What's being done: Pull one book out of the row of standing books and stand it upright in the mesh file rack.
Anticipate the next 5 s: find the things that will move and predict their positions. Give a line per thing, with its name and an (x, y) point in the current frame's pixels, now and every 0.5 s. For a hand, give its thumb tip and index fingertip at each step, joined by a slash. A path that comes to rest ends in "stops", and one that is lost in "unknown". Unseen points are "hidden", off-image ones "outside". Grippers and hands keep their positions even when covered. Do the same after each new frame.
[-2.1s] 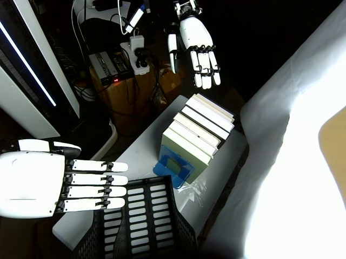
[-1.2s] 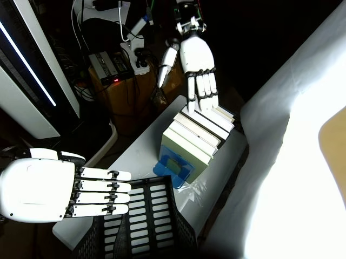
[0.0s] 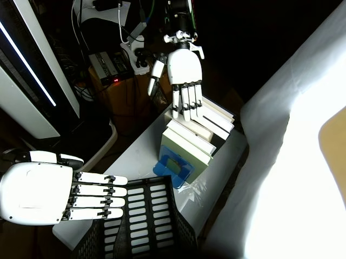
cream paperback book: (185, 138) (178, 133) (174, 131) (171, 129) stops
left robot hand: (83, 163)/(127, 180) (82, 166)/(126, 182) (81, 167)/(124, 184) (80, 167)/(124, 184) (80, 168)/(124, 184) (81, 168)/(125, 179) (100, 138)/(139, 136) (123, 123)/(154, 113) (137, 116)/(165, 107) (146, 112)/(172, 102) (149, 110)/(175, 101)
right robot hand: (149, 95)/(175, 118) (136, 83)/(161, 109) (132, 78)/(153, 103) (126, 74)/(148, 100) (126, 69)/(147, 96) (134, 63)/(153, 90) (157, 55)/(190, 72) (185, 55)/(223, 58) (196, 54)/(235, 54) (203, 54)/(240, 50) (205, 54)/(237, 50)

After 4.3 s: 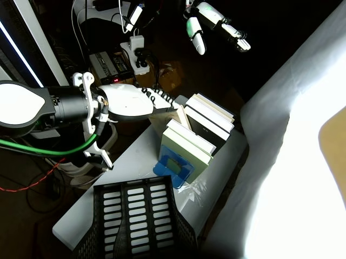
left robot hand: (145, 112)/(171, 103) (148, 111)/(174, 101) (151, 109)/(177, 100) (153, 108)/(179, 99) (152, 109)/(178, 100) (151, 110)/(176, 101) (151, 112)/(176, 103) (152, 113)/(173, 106) (152, 114)/(166, 107) (152, 113)/(167, 105) (151, 111)/(168, 103)
right robot hand: (202, 54)/(242, 51) (204, 54)/(239, 50) (206, 54)/(235, 49) (209, 53)/(233, 48) (210, 50)/(235, 46) (212, 47)/(236, 44) (214, 42)/(238, 41) (215, 42)/(251, 36) (215, 40)/(252, 35) stops

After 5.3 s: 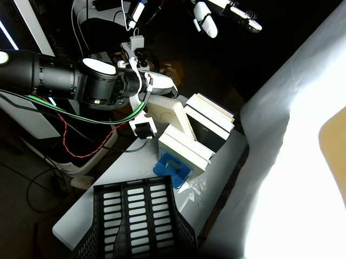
cream paperback book: (171, 122) (176, 120) (180, 118) (185, 117) (191, 116) (191, 113) (189, 112) (176, 136) (155, 175) (150, 185) (150, 189)
left robot hand: (151, 111)/(169, 101) (152, 110)/(173, 100) (154, 110)/(178, 99) (157, 108)/(184, 98) (161, 106)/(191, 96) (165, 107)/(196, 99) (168, 111)/(198, 104) (150, 130)/(186, 122) (121, 158)/(165, 149) (122, 165)/(161, 160) (130, 167)/(161, 168)
right robot hand: (214, 37)/(253, 31) (214, 37)/(253, 32) (214, 36)/(254, 32) (214, 36)/(255, 32) (215, 36)/(255, 32) (215, 36)/(256, 33) (214, 37)/(256, 34) (212, 39)/(254, 37) (209, 42)/(252, 39) (207, 44)/(249, 41) (205, 47)/(246, 44)

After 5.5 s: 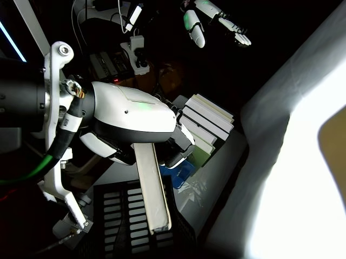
cream paperback book: (152, 182) (156, 185) (161, 188) (164, 204) (164, 223) (160, 236) (152, 232) (148, 230) (147, 229) (143, 227) (154, 208)
left robot hand: (131, 163)/(161, 162) (136, 168)/(165, 162) (141, 172)/(168, 162) (144, 187)/(173, 185) (143, 204)/(174, 203) (143, 217)/(173, 219) (139, 216)/(174, 227) (135, 217)/(172, 232) (132, 221)/(171, 233) (128, 227)/(179, 229) (129, 214)/(187, 219)

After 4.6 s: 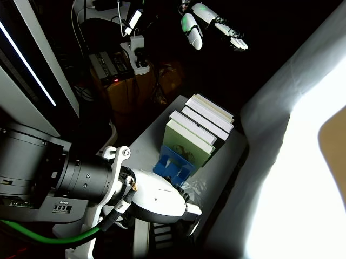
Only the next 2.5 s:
cream paperback book: (142, 226) (157, 203) stops
left robot hand: (127, 228)/(181, 228) (130, 210)/(188, 217) (132, 201)/(190, 193) (147, 169)/(211, 151) (119, 127)/(184, 117) (90, 85)/(156, 83)
right robot hand: (199, 50)/(238, 50) (199, 50)/(238, 50) (199, 50)/(238, 50) (198, 50)/(237, 50) (195, 47)/(235, 47) (192, 44)/(234, 44)

